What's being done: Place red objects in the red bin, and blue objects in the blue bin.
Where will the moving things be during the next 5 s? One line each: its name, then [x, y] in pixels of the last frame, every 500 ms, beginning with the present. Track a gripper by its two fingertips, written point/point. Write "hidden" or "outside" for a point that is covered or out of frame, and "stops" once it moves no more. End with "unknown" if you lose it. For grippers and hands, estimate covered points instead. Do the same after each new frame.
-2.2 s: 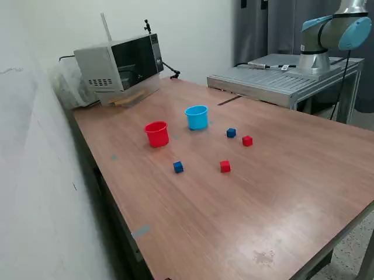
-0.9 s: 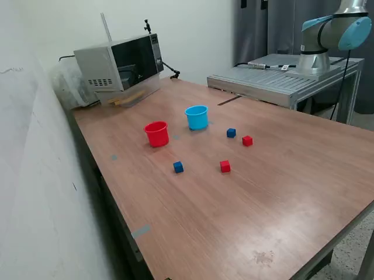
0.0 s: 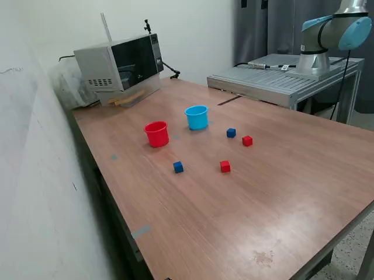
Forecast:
blue cube: [231, 133] [231, 133] [231, 133] [231, 133] [231, 133] [231, 133] [231, 133] [231, 133] [231, 133] [227, 128] [208, 106]
gripper: [244, 8]/[263, 9] [244, 8]/[263, 10] [232, 8]/[251, 9] [225, 37]/[246, 38] [225, 95]/[243, 100] [225, 118]/[242, 124] [226, 126]/[243, 131] [225, 129]/[243, 132] [233, 134]/[233, 134] [230, 130]/[230, 130] [206, 104]/[206, 104]

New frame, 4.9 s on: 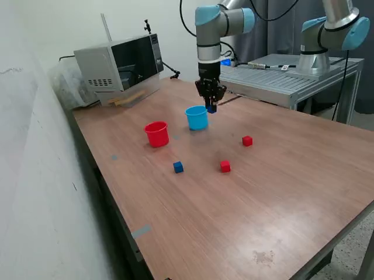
blue cube: [212, 108] [194, 94] [196, 94] hidden hidden hidden hidden hidden hidden hidden hidden
gripper: [213, 110]/[213, 110] [190, 91]/[190, 91] [194, 93]/[194, 93] [199, 98]/[199, 98] [191, 94]/[203, 101] [204, 98]/[221, 106] [235, 111]/[259, 120] [225, 132]/[245, 145] [194, 143]/[205, 158] [184, 149]/[191, 164] [181, 153]/[187, 169]

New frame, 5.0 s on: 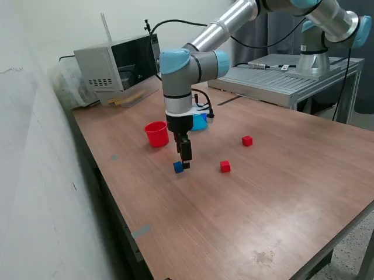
blue cube: [178, 167] [178, 167] [178, 167] [177, 161] [177, 134] [184, 92] [182, 84] [195, 93] [201, 99] hidden hidden
gripper: [181, 153]/[187, 169] [178, 158]/[184, 174] [182, 171]/[182, 171] [179, 169]/[179, 169] [179, 136]/[179, 136] [186, 94]/[186, 94] [184, 86]/[184, 86] [197, 95]/[197, 95] [203, 101]/[203, 101] [195, 95]/[206, 100] [209, 96]/[226, 100]

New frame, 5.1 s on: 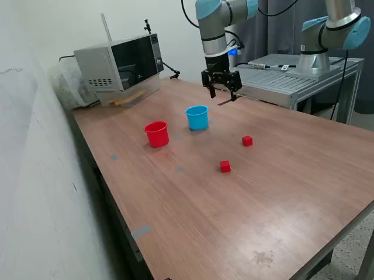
gripper: [215, 97]/[234, 100] [235, 101]/[261, 99] [254, 99]/[279, 101] [262, 96]/[279, 103] [251, 116]/[263, 127] [244, 131]/[254, 144] [240, 134]/[252, 146] [244, 137]/[258, 148] [245, 137]/[259, 147] [244, 136]/[258, 146] [250, 143]/[250, 143]

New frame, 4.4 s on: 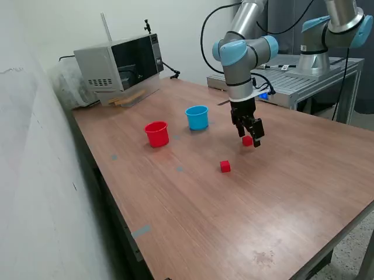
red cube: [247, 141] [246, 139] [245, 138] [213, 120] [173, 104] [161, 108] [155, 114] [154, 118] hidden hidden hidden
gripper: [244, 136]/[258, 146] [251, 143]/[251, 143] [247, 139]/[247, 139] [210, 116]/[210, 116] [173, 106]/[173, 106] [161, 110]/[161, 110] [156, 116]/[156, 116] [154, 119]/[154, 119] [153, 113]/[158, 123] [166, 118]/[184, 125] [195, 119]/[221, 122]

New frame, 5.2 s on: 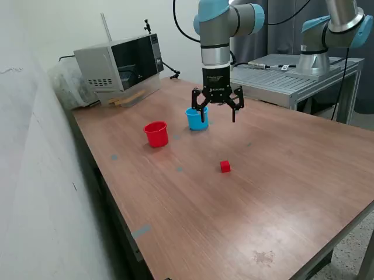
red cube: [225, 166] [225, 166] [225, 166] [225, 166] [225, 166] [225, 166] [225, 166] [226, 166] [227, 166] [215, 155] [199, 139]
gripper: [204, 121]/[233, 121] [218, 128]/[247, 123] [245, 145]/[273, 136] [244, 160]/[272, 150] [221, 165]/[248, 156] [212, 163]/[239, 155] [214, 164]/[241, 156] [222, 164]/[233, 161] [227, 165]/[227, 165] [223, 163]/[223, 163] [200, 138]/[200, 138]

